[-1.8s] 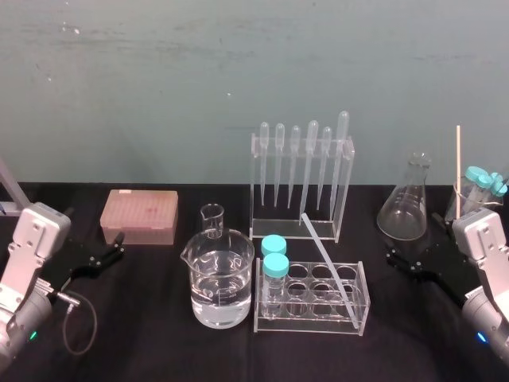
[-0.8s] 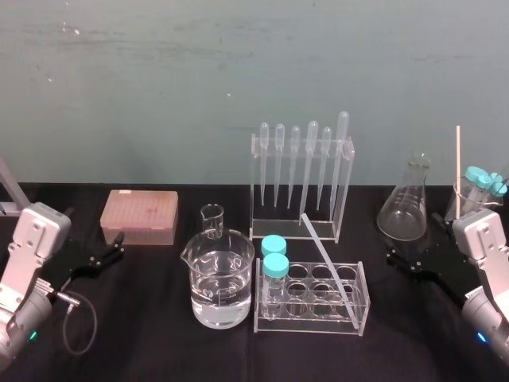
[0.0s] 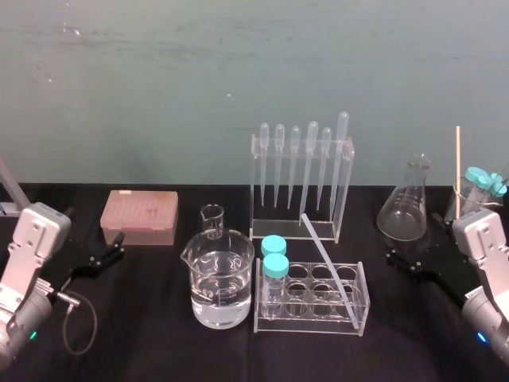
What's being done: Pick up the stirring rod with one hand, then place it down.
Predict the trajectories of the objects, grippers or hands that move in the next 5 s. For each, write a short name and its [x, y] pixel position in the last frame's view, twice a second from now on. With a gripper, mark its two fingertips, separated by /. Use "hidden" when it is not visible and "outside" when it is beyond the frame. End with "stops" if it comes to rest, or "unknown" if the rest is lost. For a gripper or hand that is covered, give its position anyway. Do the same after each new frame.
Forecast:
translucent white stirring rod: [330, 271] [330, 271] [330, 271] [330, 271] [330, 271] [330, 271] [331, 271] [335, 260] [344, 233] [368, 184] [370, 204]
robot's right gripper: [386, 238]/[430, 216] [410, 190]/[461, 167] [324, 208]/[365, 170] [304, 235]/[334, 208] [294, 251]/[320, 229] [295, 249]/[320, 228] [301, 243]/[314, 233] [310, 240]/[312, 238] [328, 197]/[331, 194] [361, 151]/[365, 148] [364, 171]/[368, 169]

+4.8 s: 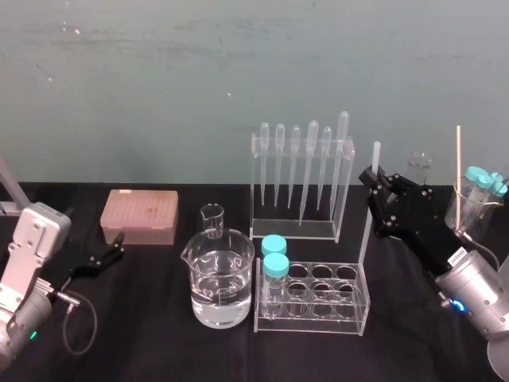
translucent white stirring rod: [370, 203] [370, 204] [369, 203] [369, 202] [369, 202] [369, 202] [369, 202] [369, 202] [369, 202] [369, 202] [367, 213]

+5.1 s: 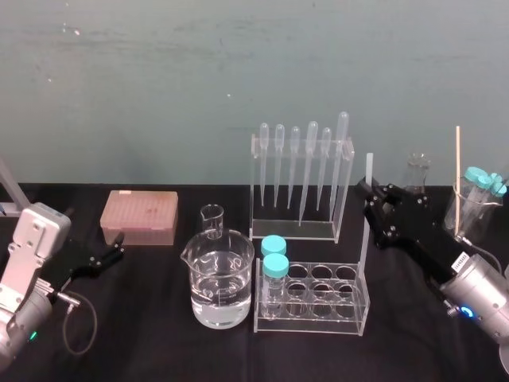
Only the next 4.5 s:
translucent white stirring rod: [367, 216] [355, 235] [343, 249] [335, 262] [334, 267] [333, 271] stops
robot's right gripper: [358, 181]/[362, 178] [345, 201]/[348, 198] [329, 217]/[332, 214] [316, 234]/[319, 231] [317, 235]/[319, 232] [310, 237]/[321, 224] [304, 245]/[327, 217] [336, 192]/[368, 164] [401, 200]/[442, 192] [399, 206]/[439, 199]

